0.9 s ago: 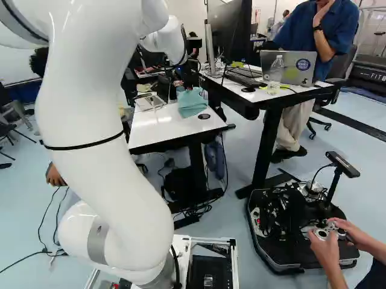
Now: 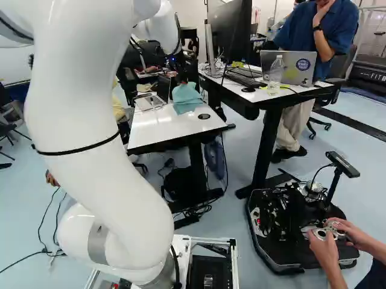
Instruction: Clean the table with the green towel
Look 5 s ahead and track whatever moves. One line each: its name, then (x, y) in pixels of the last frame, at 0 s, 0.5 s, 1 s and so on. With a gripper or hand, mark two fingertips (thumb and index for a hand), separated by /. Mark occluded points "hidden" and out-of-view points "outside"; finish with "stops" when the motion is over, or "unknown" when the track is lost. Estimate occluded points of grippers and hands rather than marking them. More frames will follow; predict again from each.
green towel: (186, 99) (180, 102) (173, 101) (166, 102) (159, 102) (153, 102) (149, 103) (148, 106) (151, 115) (154, 122) (154, 122)
black robot gripper: (182, 85)/(186, 84) (175, 89)/(179, 88) (168, 89)/(173, 88) (161, 90)/(165, 89) (154, 90)/(158, 89) (147, 90)/(151, 89) (143, 91)/(148, 89) (140, 91)/(146, 89) (135, 91)/(151, 87) (132, 91)/(154, 85) (132, 91)/(154, 86)

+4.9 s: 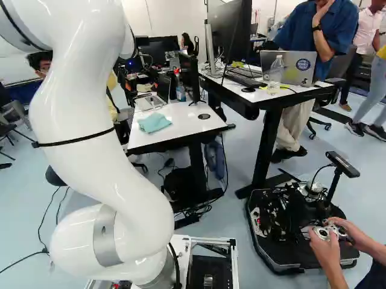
silver game controller: (330, 232) (329, 232) (327, 234) (321, 231) (322, 227) (325, 230) (324, 227) stops
black robot gripper: (132, 91)/(154, 85) (132, 92)/(154, 86) (132, 98)/(155, 92) (136, 101)/(160, 95) (146, 104)/(169, 98) (157, 107)/(180, 104) (164, 113)/(188, 113) (169, 121)/(193, 122) (170, 127)/(195, 129) (170, 129)/(195, 131) (171, 131)/(195, 133)
hand on the left: (332, 232)/(311, 228) (320, 228)/(309, 228) (319, 228)/(306, 231) (308, 225)/(300, 229) (308, 220)/(301, 224) (310, 223)/(303, 227) (310, 220)/(304, 224) stops
hand on the right: (334, 223)/(326, 221) (334, 223)/(323, 223) (330, 228)/(321, 224) (324, 224)/(315, 222) (325, 219)/(319, 218) (330, 223)/(323, 220) (328, 220)/(323, 218) stops

